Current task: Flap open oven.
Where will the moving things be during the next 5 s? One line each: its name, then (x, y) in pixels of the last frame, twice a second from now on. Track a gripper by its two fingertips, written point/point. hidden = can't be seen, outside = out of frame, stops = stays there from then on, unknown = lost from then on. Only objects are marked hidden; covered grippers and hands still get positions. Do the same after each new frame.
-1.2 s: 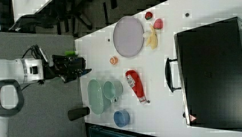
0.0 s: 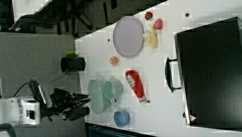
oven door with black handle: (179, 75) (179, 75) (179, 75) (179, 75) (179, 75) (179, 75) (179, 75) (176, 75) (173, 74) (172, 74) (171, 73)
black robot gripper: (90, 100)/(89, 96) (106, 95)/(104, 92) (123, 91)/(120, 88) (144, 88)/(141, 86) (164, 85)/(163, 83) (181, 82)/(180, 80) (180, 79)/(179, 77) (174, 77)/(173, 76) (168, 77)/(168, 75) (166, 78)/(165, 77) (162, 79)/(162, 77)

